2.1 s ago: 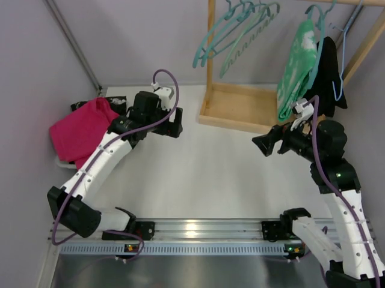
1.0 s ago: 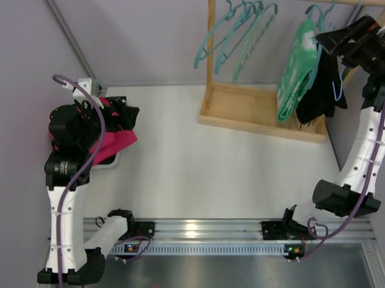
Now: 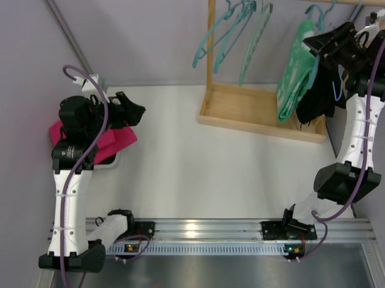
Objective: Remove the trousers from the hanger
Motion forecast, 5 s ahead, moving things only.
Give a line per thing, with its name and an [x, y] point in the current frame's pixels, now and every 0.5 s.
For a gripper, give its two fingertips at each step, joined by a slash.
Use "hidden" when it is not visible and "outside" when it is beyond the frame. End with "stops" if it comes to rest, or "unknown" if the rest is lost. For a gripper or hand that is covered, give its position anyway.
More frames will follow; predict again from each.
green and white trousers: [296, 71] [295, 69] [294, 70] [290, 70] [291, 70] [286, 86] [287, 107] [297, 116] [299, 118] [302, 119] [299, 119]
teal plastic hanger: [316, 43] [314, 44] [311, 44] [309, 44] [310, 43] [306, 60] [309, 84] [317, 93] [320, 96] stops
robot's left gripper: [123, 109]/[144, 109] [125, 110]/[145, 108] [126, 109]/[146, 108] [127, 106]/[146, 106] [126, 105]/[146, 105] [134, 109]/[153, 117] [186, 115]/[202, 135] [243, 139]/[257, 163] [267, 134]/[284, 157] [278, 130]/[294, 150] [274, 124]/[289, 141]
robot's right gripper: [305, 40]/[310, 49] [302, 36]/[303, 40] [301, 35]/[301, 35] [300, 29]/[300, 30] [299, 30]/[299, 30] [293, 62]/[293, 62] [295, 81]/[295, 81] [305, 81]/[305, 82] [309, 84]/[309, 85] stops

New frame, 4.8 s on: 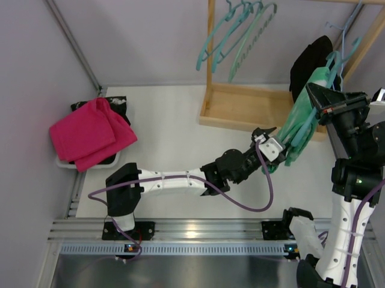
green and white trousers: [299, 119] [298, 119] [296, 119] [288, 117] [270, 122] [267, 98] [198, 66] [86, 66] [47, 140] [46, 149] [75, 133]
teal plastic hanger: [320, 97] [320, 97] [319, 98] [312, 106] [295, 117] [289, 129] [288, 137] [287, 140] [288, 137] [288, 136] [290, 133]
robot's left gripper: [276, 127]/[290, 142] [276, 123]/[291, 139] [275, 121]/[289, 135] [277, 119]/[278, 120] [267, 101]/[268, 102] [262, 79]/[264, 80] [196, 17]/[198, 17] [48, 20]/[51, 20] outside [15, 126]/[16, 125] [60, 95]/[62, 95]
robot's right gripper: [310, 83]/[310, 84] [309, 84]/[309, 84] [310, 84]/[309, 84] [306, 87]/[306, 87] [282, 117]/[282, 117] [278, 129]/[278, 129] [276, 141]/[276, 141] [276, 141]/[276, 141] [277, 139]/[277, 139] [277, 138]/[277, 138] [278, 136]/[278, 136]

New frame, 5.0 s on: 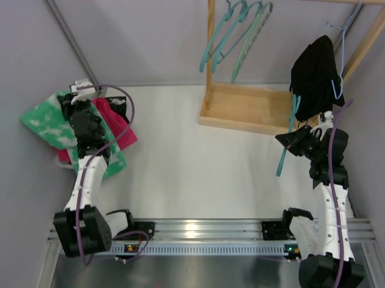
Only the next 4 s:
green and white trousers: [73, 133] [91, 137] stops
teal plastic hanger: [289, 134] [292, 125] [295, 116] [295, 103] [292, 64] [285, 41] [278, 35] [275, 35] [273, 37]
robot's left gripper: [57, 95]/[59, 95] [90, 99]/[92, 99] [92, 103]/[114, 106] [90, 92]/[118, 98] [102, 98]/[128, 105] [103, 102]/[128, 107] [104, 104]/[129, 109] [107, 103]/[131, 108] [134, 91]/[154, 98]
robot's right gripper: [277, 136]/[278, 136] [280, 130]/[280, 130] [282, 124]/[282, 124] [283, 119]/[283, 119] [280, 72]/[280, 73] [273, 39]/[273, 39] [267, 34]/[267, 34] [258, 38]/[267, 47] [267, 55]/[282, 64]

